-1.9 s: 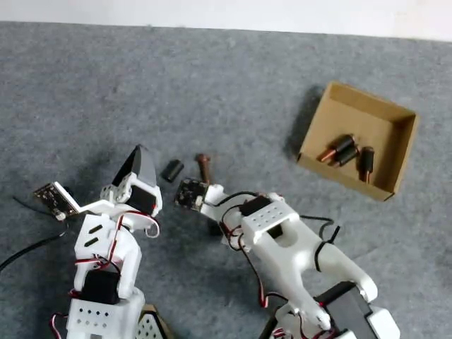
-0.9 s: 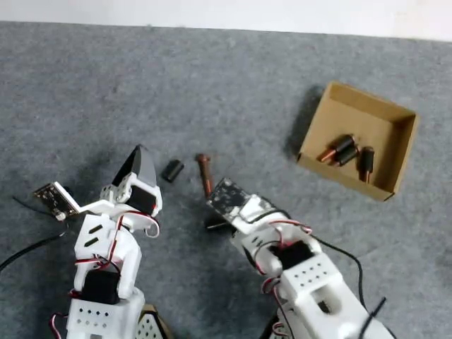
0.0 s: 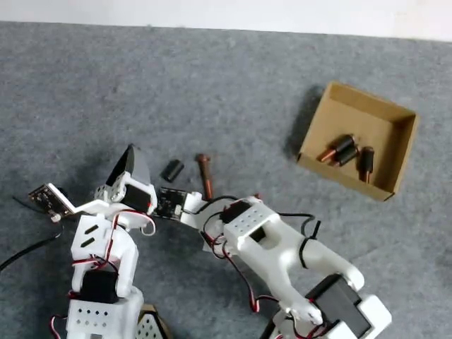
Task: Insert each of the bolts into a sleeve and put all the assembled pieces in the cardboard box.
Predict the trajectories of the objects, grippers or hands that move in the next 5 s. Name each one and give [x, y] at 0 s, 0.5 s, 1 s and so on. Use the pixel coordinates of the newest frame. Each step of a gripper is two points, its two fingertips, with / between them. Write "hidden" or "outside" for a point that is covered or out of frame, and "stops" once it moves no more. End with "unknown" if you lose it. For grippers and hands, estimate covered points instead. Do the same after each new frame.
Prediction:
copper bolt: [206, 177] [206, 177] [206, 177] [206, 177] [206, 177] [205, 173] [204, 164] [202, 175] [203, 175] stops
left gripper: [130, 145]/[133, 144] [130, 145]/[133, 144] [129, 145]/[133, 144] [126, 147]/[129, 145] [170, 148]/[176, 146] [196, 163]/[211, 160] [193, 165]/[212, 163] [193, 168]/[211, 166] [195, 170]/[212, 169] [197, 172]/[212, 172] [201, 173]/[213, 173]
right gripper: [216, 233]/[220, 215] [216, 230]/[220, 218] [225, 222]/[232, 210] [238, 205]/[248, 196] [248, 201]/[258, 193] [255, 201]/[266, 194] stops

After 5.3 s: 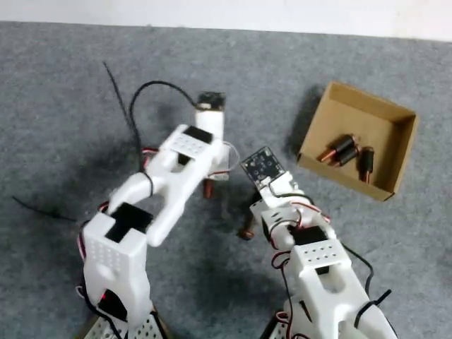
copper bolt: [208, 174] [192, 177] [180, 153] [162, 141] [167, 145] [177, 151] [186, 157] [186, 158] [186, 160] [171, 162] [155, 165]
black sleeve: hidden hidden [235, 200] [215, 192] [215, 192] [218, 190] [220, 189] [227, 186] [233, 183] hidden hidden
left gripper: [203, 174]/[213, 174] [187, 174]/[197, 175] [175, 150]/[185, 147] [157, 139]/[166, 133] [164, 144]/[172, 138] [173, 149]/[181, 143] [182, 154]/[190, 148] [182, 155]/[191, 150] [182, 157]/[192, 152] [166, 160]/[176, 155] [150, 162]/[159, 157]
right gripper: [255, 201]/[266, 194] [255, 201]/[266, 194] [226, 203]/[235, 194] [206, 194]/[215, 182] [206, 194]/[215, 182] [208, 192]/[218, 180] [211, 190]/[221, 179] [218, 187]/[228, 176] [225, 184]/[235, 172] [222, 195]/[232, 184] [219, 206]/[229, 195]

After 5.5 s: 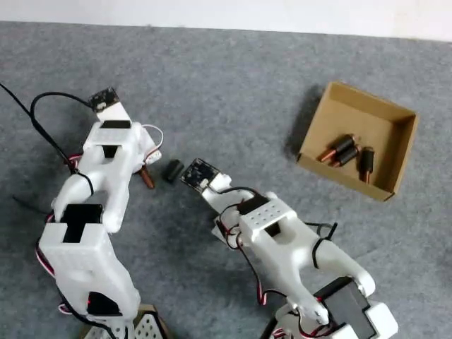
copper bolt: [139, 168] [149, 165] [159, 161] [167, 158] [173, 156] [179, 154] [176, 154] [173, 155] [176, 157] [179, 161] [184, 170]
black sleeve: hidden hidden [220, 202] [218, 195] [215, 184] [212, 175] [207, 180] [203, 185] [205, 184] stops
left gripper: [133, 165]/[143, 160] [144, 162]/[153, 156] [155, 158]/[163, 153] [163, 156]/[171, 150] [169, 153]/[178, 148] [174, 152]/[183, 146] [170, 151]/[180, 145] [167, 152]/[177, 145] [170, 154]/[180, 149] [173, 158]/[183, 152] [178, 165]/[187, 159]
right gripper: [216, 218]/[225, 207] [215, 213]/[224, 202] [214, 208]/[222, 196] [211, 199]/[220, 187] [206, 187]/[217, 175] [202, 177]/[214, 165] [197, 182]/[208, 169] [193, 186]/[203, 174] stops

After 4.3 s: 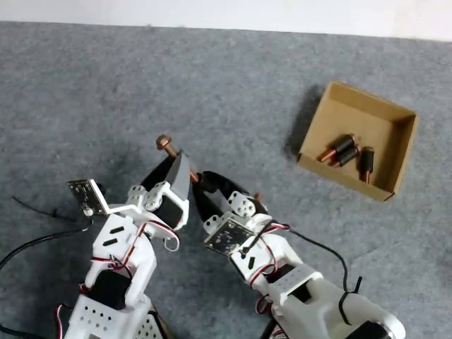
copper bolt: [178, 159] [181, 165] [189, 179] [207, 181] [225, 184] [285, 157] [356, 128] [361, 118] hidden [376, 144] [374, 145]
black sleeve: [206, 183] [207, 184] [208, 186] [214, 182] [220, 177] [283, 154] [355, 124] [359, 113] hidden [374, 136] [369, 138]
left gripper: [172, 156]/[182, 150] [175, 161]/[184, 155] [182, 172]/[192, 165] [184, 176]/[210, 170] [187, 179]/[228, 174] [139, 156]/[169, 134] [139, 155]/[169, 133] [140, 155]/[171, 134] [140, 155]/[172, 134] [130, 155]/[160, 132] [88, 158]/[109, 126]
right gripper: [196, 185]/[206, 173] [196, 186]/[206, 174] [197, 188]/[207, 175] [204, 184]/[214, 171] [212, 179]/[222, 166] [273, 154]/[287, 146] [346, 124]/[362, 123] [354, 121]/[373, 121] [344, 134]/[369, 133] [269, 162]/[292, 154] [184, 209]/[198, 187]

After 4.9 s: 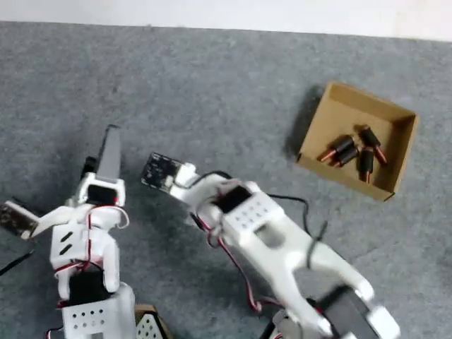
left gripper: [91, 157]/[113, 126] [75, 162]/[94, 127] [69, 164]/[87, 128] [69, 165]/[87, 128] [69, 165]/[87, 128] [73, 165]/[91, 128] stops
right gripper: [188, 215]/[199, 190] [171, 184]/[193, 175] [161, 168]/[186, 170] [163, 167]/[185, 173] [168, 171]/[189, 172] [171, 173]/[192, 168] [173, 171]/[193, 164] [178, 169]/[195, 163] [184, 161]/[198, 156] [192, 148]/[206, 144] [203, 137]/[217, 132]

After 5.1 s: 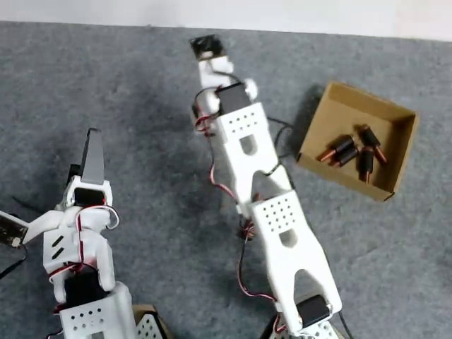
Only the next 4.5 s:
black sleeve: hidden hidden hidden hidden [322, 203] [324, 204] [326, 206] [324, 209] [323, 212] [322, 213]
copper bolt: [252, 217] [252, 217] [252, 217] [252, 217] [251, 217] [249, 216] [246, 216] [204, 184] [170, 172] [158, 172]
left gripper: [75, 165]/[94, 129] [77, 165]/[96, 129] [111, 178]/[142, 155] [180, 202]/[226, 207] [214, 211]/[252, 225] [228, 212]/[252, 221] [241, 213]/[252, 216] [200, 179]/[209, 185] [167, 167]/[170, 175] [149, 160]/[160, 174]
right gripper: [205, 134]/[219, 130] [232, 150]/[246, 147] [273, 175]/[288, 173] [312, 199]/[327, 200] [314, 201]/[330, 203] [315, 203]/[332, 204] [317, 204]/[333, 206] [316, 208]/[332, 210] [315, 210]/[331, 212] [314, 212]/[330, 214]

